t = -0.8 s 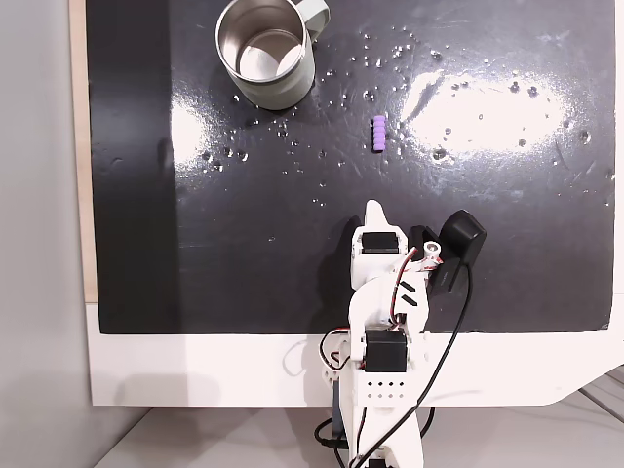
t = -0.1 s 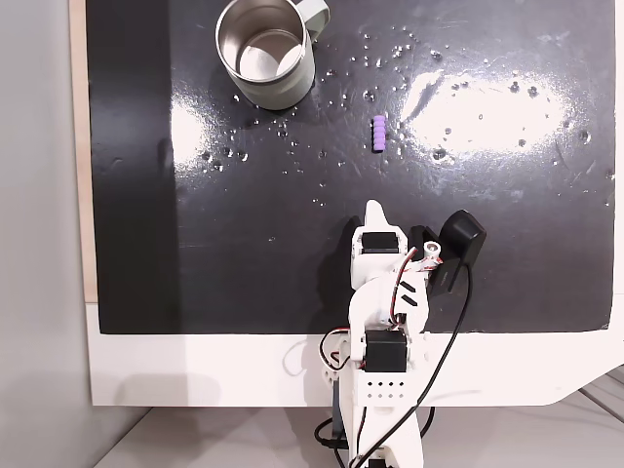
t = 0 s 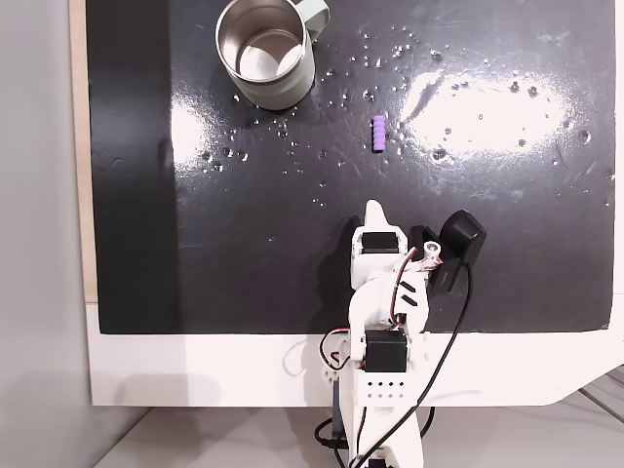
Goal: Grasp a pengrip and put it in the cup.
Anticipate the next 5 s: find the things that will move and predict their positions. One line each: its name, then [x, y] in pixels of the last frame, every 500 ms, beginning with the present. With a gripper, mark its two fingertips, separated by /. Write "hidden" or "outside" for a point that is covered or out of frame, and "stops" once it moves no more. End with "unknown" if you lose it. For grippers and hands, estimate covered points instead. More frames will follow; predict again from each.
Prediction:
gripper: [377, 212]/[377, 212] [381, 211]/[381, 211] [384, 183]/[384, 183] [415, 148]/[415, 148] [413, 138]/[412, 136] [398, 152]/[387, 145] [396, 147]/[373, 133] [396, 145]/[374, 131] [395, 144]/[387, 138] [399, 144]/[398, 143] [394, 120]/[394, 119]

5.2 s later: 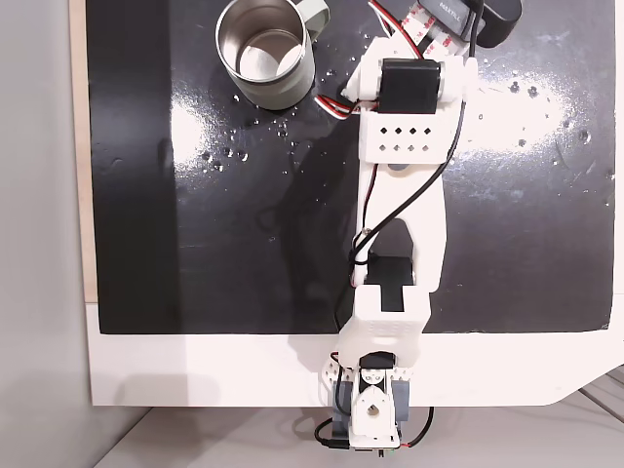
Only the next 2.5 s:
gripper: [390, 102]/[389, 101] [360, 46]/[359, 45] [314, 55]/[313, 54] [276, 31]/[275, 30] [263, 34]/[252, 11] [261, 46]/[245, 14]

